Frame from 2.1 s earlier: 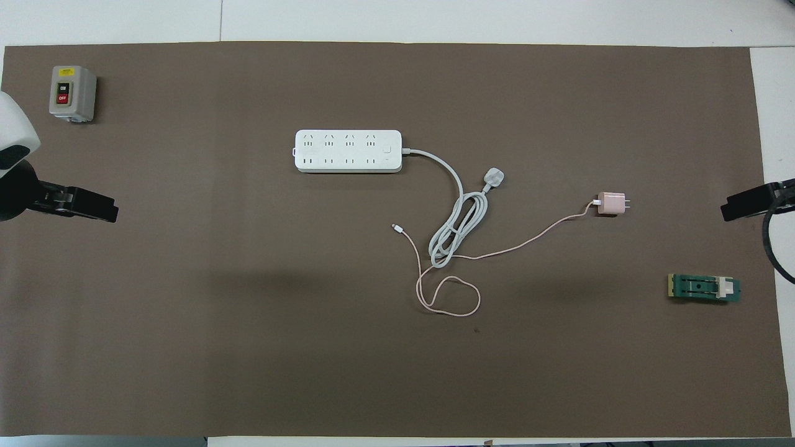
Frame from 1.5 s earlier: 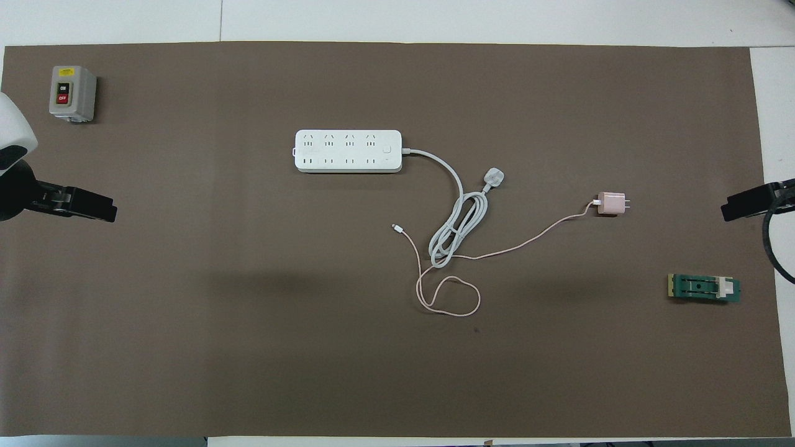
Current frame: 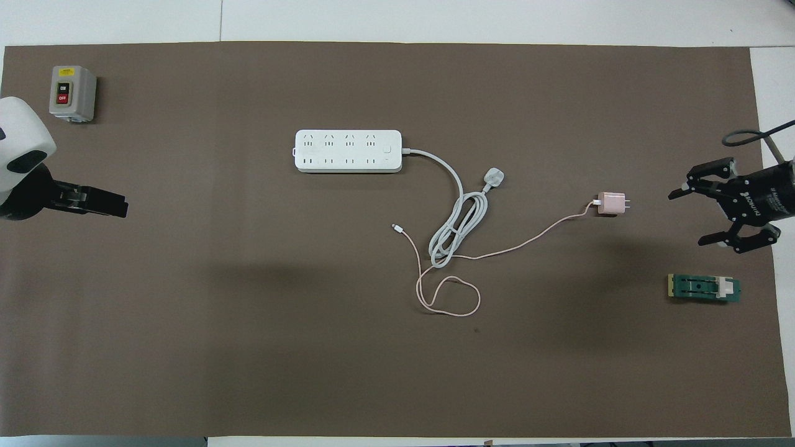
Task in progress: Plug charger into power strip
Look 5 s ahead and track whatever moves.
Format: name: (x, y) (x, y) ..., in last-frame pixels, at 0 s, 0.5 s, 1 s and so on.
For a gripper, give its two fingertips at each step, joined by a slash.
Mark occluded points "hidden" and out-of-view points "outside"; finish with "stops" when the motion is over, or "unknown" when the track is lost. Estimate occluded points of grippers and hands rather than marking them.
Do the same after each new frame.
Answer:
pink charger with cable: (611, 204) (611, 204) (611, 204) (611, 204) (611, 204) (602, 199) (577, 184) (531, 167) (432, 160) (378, 172) (363, 178)
robot's left gripper: (120, 209)/(60, 202) (136, 194)/(79, 188) (200, 189)/(163, 194) (266, 206)/(247, 213) (310, 199)/(308, 211) (350, 198)/(357, 209) (353, 185)/(360, 197) stops
robot's right gripper: (705, 239)/(675, 198) (651, 234)/(639, 191) (632, 227)/(624, 185) (622, 223)/(616, 181) (612, 215)/(609, 191) (609, 214)/(606, 192) (575, 192)/(571, 168) (516, 175)/(512, 149) (430, 176)/(429, 149) (383, 187)/(382, 161) (367, 195)/(365, 169)

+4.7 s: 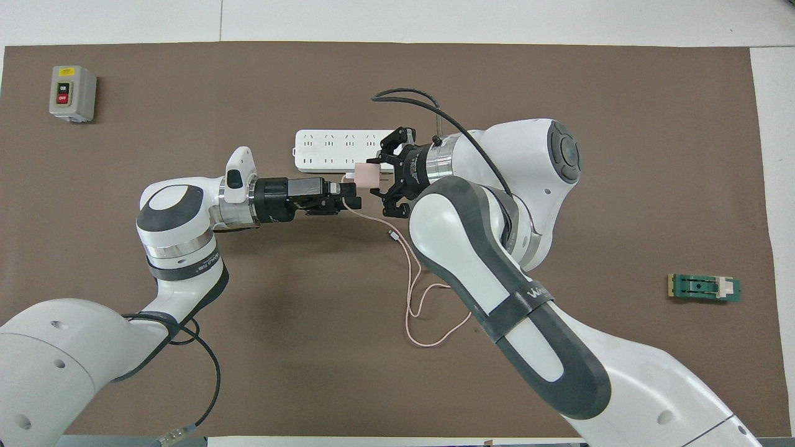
pink charger with cable: (368, 175) (360, 180) (357, 183) (358, 183) (358, 183) (358, 184) (358, 184) (357, 183) (356, 183) (312, 172) (233, 194)
robot's left gripper: (353, 187)/(359, 200) (353, 187)/(359, 200) (353, 187)/(359, 200) (352, 186)/(358, 198) (349, 167)/(355, 179) (350, 168)/(356, 179) (353, 170)/(357, 180) (358, 175)/(359, 179) (358, 175)/(359, 179) (315, 160)/(313, 168) (183, 202)/(172, 210)
robot's right gripper: (374, 190)/(373, 163) (363, 198)/(361, 171) (364, 199)/(362, 172) (365, 198)/(363, 171) (365, 198)/(363, 171) (364, 198)/(362, 172) (365, 198)/(362, 171) (364, 198)/(361, 171) (368, 208)/(364, 160) (380, 197)/(377, 146) (441, 161)/(443, 106)

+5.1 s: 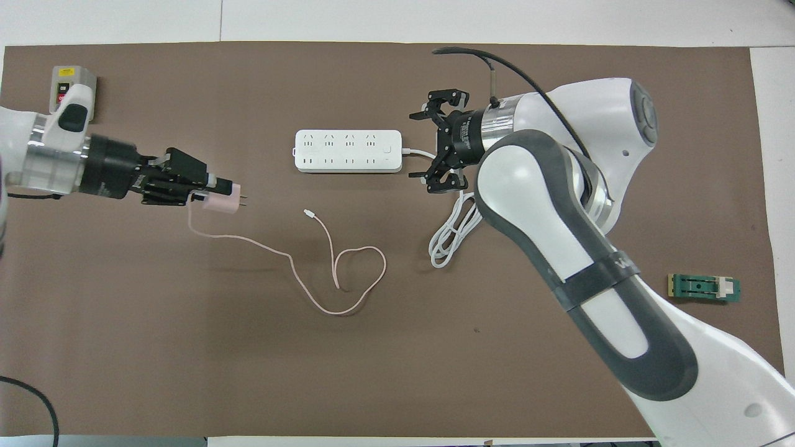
pink charger with cable: (222, 197) (127, 202) (100, 194) (142, 183) (239, 170) (279, 135) (286, 135) (294, 142) (297, 148) (300, 153) (303, 155)
robot's left gripper: (161, 207)/(150, 215) (89, 206)/(72, 212) (116, 194)/(98, 200) (156, 168)/(138, 180) (248, 162)/(238, 178) (278, 128)/(277, 144) (284, 132)/(283, 148) (291, 140)/(291, 155) (296, 148)/(296, 163) stops
robot's right gripper: (455, 158)/(457, 102) (534, 160)/(532, 102) (626, 183)/(596, 136) (688, 184)/(638, 161) (753, 182)/(691, 183) outside/(730, 211) outside/(732, 212) (793, 200)/(725, 208) stops

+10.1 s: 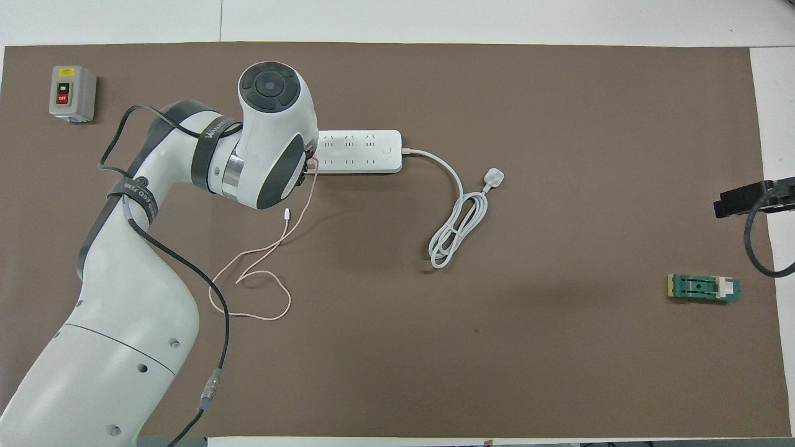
robot's left gripper: (304, 154)/(302, 168) (303, 154)/(302, 168) (293, 148)/(289, 180) (199, 99)/(193, 151) (85, 105)/(55, 155) (23, 162)/outside (51, 190)/outside (86, 198)/(15, 206) (108, 203)/(41, 211) (111, 213)/(45, 219) (121, 216)/(57, 215)

